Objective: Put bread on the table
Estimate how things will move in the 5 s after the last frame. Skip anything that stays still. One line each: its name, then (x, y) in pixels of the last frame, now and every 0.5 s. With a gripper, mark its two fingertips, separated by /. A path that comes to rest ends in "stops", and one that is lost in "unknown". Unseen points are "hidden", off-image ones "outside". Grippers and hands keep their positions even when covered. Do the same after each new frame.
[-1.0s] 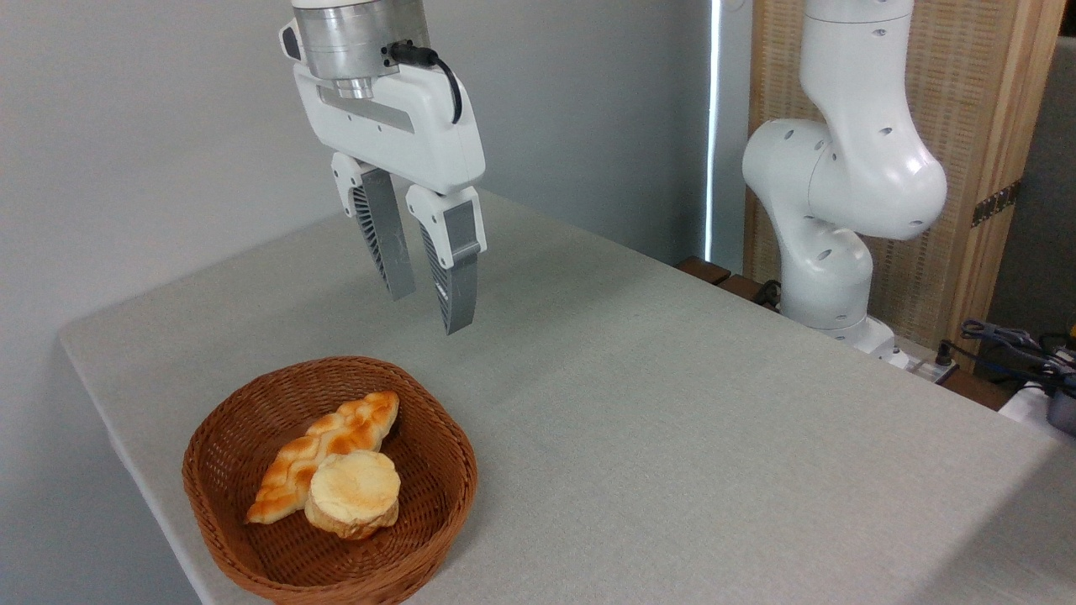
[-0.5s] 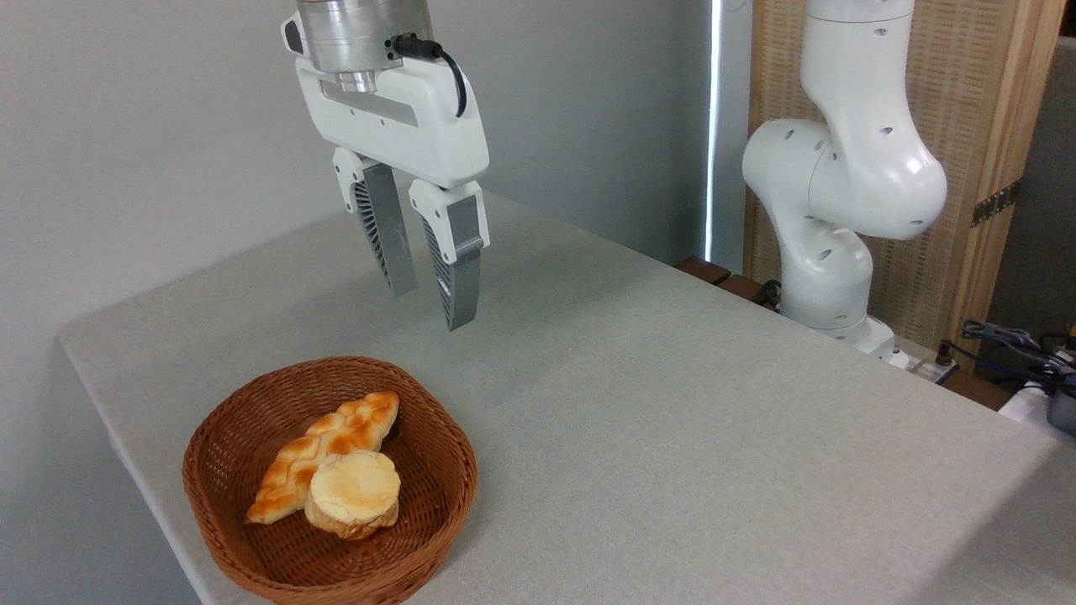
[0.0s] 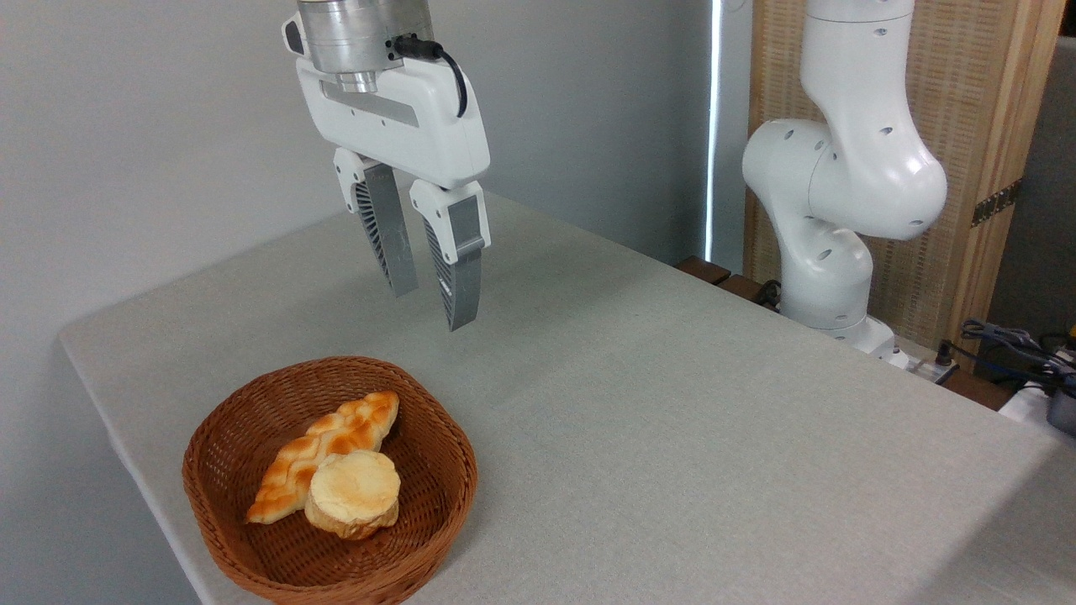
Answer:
round pale bread bun: (353, 494) (353, 494) (353, 494) (353, 494) (353, 494) (353, 494) (346, 498) (343, 499) (342, 500) (349, 468) (385, 408)
robot gripper: (405, 292)/(461, 326) (407, 292)/(461, 326) (407, 292)/(461, 326) (384, 296)/(436, 334) (363, 364)/(415, 406) (345, 447)/(395, 494) (340, 460)/(388, 508) (338, 465)/(384, 514) (341, 470)/(378, 509) (353, 441)/(381, 468) (388, 381)/(418, 408)

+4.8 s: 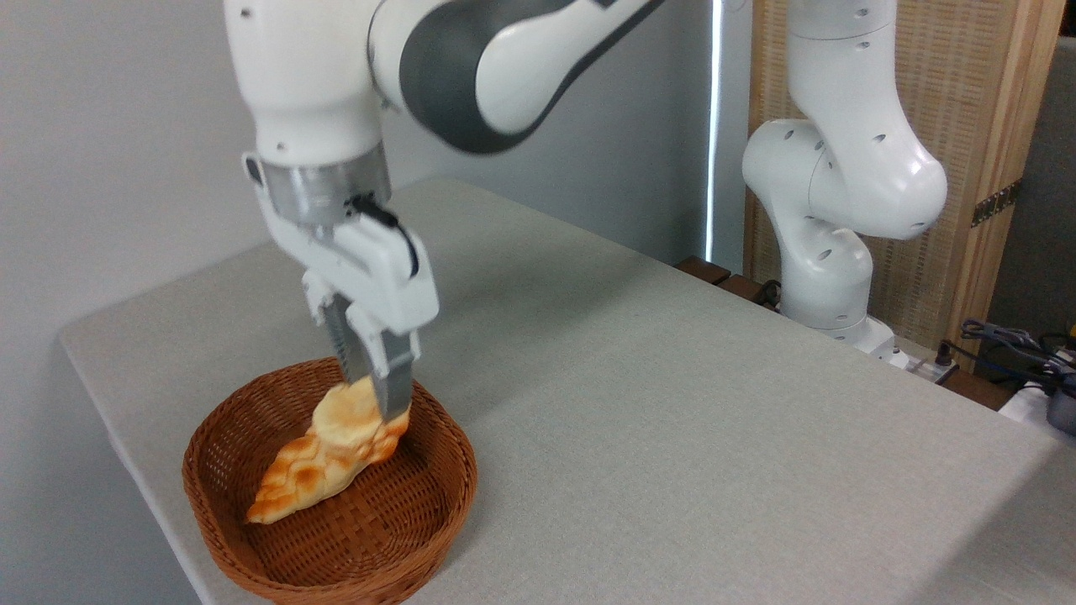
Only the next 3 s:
round pale bread bun: (360, 418) (424, 392) (488, 366) (499, 400) (527, 408) (545, 416) (525, 420)
robot gripper: (363, 390)/(393, 417) (425, 368)/(455, 394) (486, 346)/(516, 371) (484, 336)/(525, 376) (454, 313)/(497, 355) (423, 291)/(469, 334) (392, 281)/(447, 321)

